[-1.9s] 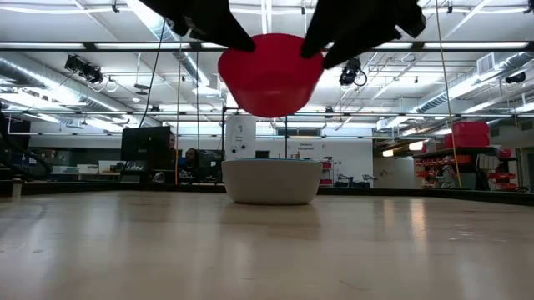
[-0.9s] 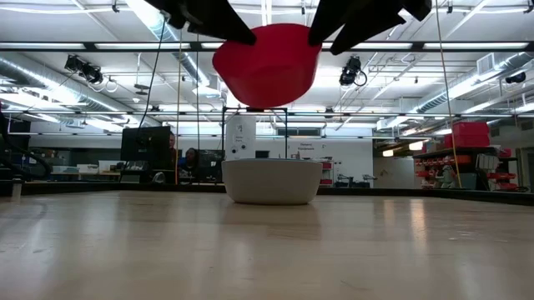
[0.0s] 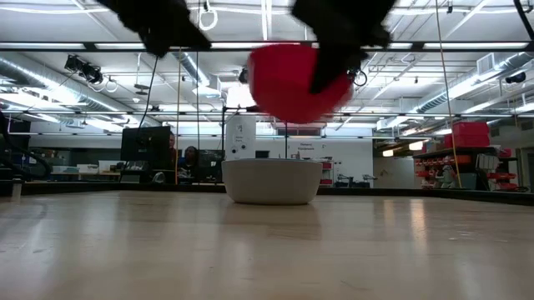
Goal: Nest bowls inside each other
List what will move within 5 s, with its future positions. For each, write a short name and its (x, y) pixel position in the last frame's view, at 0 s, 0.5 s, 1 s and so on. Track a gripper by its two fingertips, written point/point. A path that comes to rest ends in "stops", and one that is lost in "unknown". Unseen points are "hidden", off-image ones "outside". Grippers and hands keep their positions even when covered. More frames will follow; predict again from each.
red bowl: (300, 83) (284, 99) (272, 119) (280, 140) (285, 156) (290, 154) (290, 154) (291, 162) (291, 171) stops
large white bowl: (272, 181) (272, 181) (272, 181) (273, 181) (279, 182) (282, 182) stops
blue bowl: (274, 176) (274, 176) (274, 176) (274, 176) hidden (288, 173) hidden hidden hidden hidden hidden
robot's left gripper: (208, 42)/(215, 49) (174, 39)/(183, 44) (152, 82)/(160, 87) (152, 81)/(161, 85) (152, 81)/(161, 86) (152, 81)/(161, 86) (152, 82)/(161, 87) (149, 92)/(157, 98) (96, 20)/(91, 11) outside outside
robot's right gripper: (311, 88)/(311, 88) (298, 103)/(298, 103) (282, 129)/(282, 129) (290, 156)/(290, 156) (289, 171)/(292, 171) (294, 163)/(304, 166) (284, 147)/(296, 151) (286, 128)/(297, 124) outside outside outside

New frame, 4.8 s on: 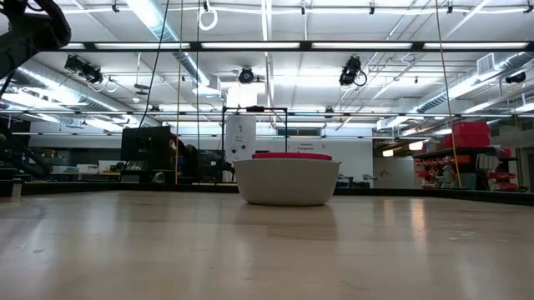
robot's left gripper: outside outside (105, 70)/(104, 64) (138, 42)/(143, 35) outside (199, 35)/(197, 30) (148, 43)/(144, 35) (136, 72)/(132, 66) (130, 76)/(128, 70) (130, 80)/(129, 75) (130, 81)/(129, 76)
robot's right gripper: outside outside outside outside outside outside outside outside outside (532, 19)/(500, 31) (459, 69)/(443, 75)

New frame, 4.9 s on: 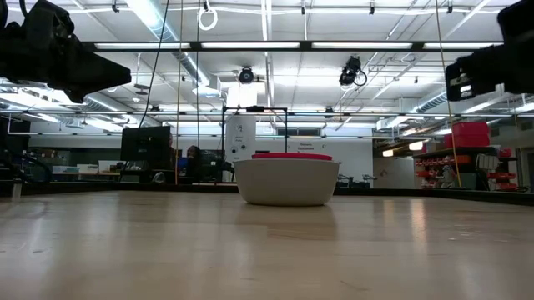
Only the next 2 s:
robot's right gripper: (481, 54)/(460, 62) (455, 76)/(441, 82) stops

